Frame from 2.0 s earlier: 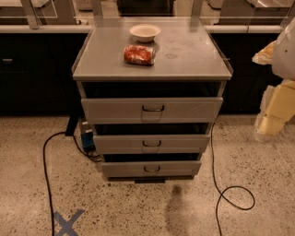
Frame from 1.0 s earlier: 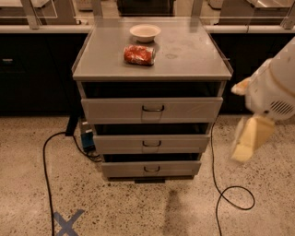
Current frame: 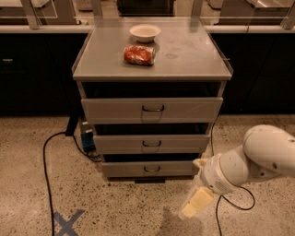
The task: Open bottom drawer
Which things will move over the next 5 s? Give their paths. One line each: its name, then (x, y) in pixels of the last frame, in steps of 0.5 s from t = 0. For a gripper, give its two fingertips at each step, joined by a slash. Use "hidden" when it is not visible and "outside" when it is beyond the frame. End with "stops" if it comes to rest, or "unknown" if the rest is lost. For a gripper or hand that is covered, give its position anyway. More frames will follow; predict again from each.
white gripper with yellow fingers: (194, 162)/(183, 217) (185, 169)/(174, 223) (183, 167)/(172, 220) (173, 158)/(163, 204) (166, 158)/(157, 198) (163, 162)/(154, 199) (162, 164)/(155, 201) (161, 170)/(151, 206) (160, 175)/(147, 208) (164, 170)/(148, 199) (167, 166)/(149, 194)

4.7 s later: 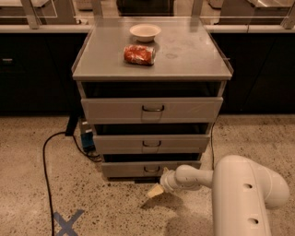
gray drawer with black handle: (151, 166) (151, 166) (151, 166) (151, 166) (151, 166) (151, 166) (151, 166) (151, 168) (151, 170) (151, 171) (151, 173)
white gripper with yellow fingers: (165, 168)/(148, 196) (167, 165)/(150, 193) (170, 163)/(152, 189) (169, 156)/(150, 181) (166, 154)/(149, 179) (164, 154)/(148, 179) (161, 154)/(148, 179) (156, 159)/(143, 186) (154, 161)/(141, 190) (154, 163)/(141, 192) (154, 166)/(141, 194)

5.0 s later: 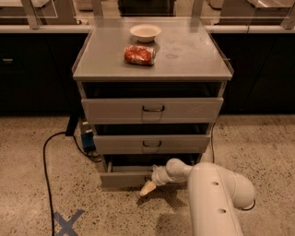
gray drawer with black handle: (151, 173) (151, 174) (151, 174) (151, 177) (151, 180) (151, 181) (151, 183) (151, 184) (151, 187) (151, 191) (151, 192)
white gripper with yellow fingers: (154, 166)/(141, 194) (154, 166)/(141, 195) (154, 166)/(141, 195) (155, 171)/(140, 201) (155, 177)/(140, 207) (155, 180)/(140, 210) (154, 183)/(139, 213) (154, 186)/(139, 216) (155, 192)/(138, 224) (155, 199)/(136, 233) (155, 201)/(136, 234)

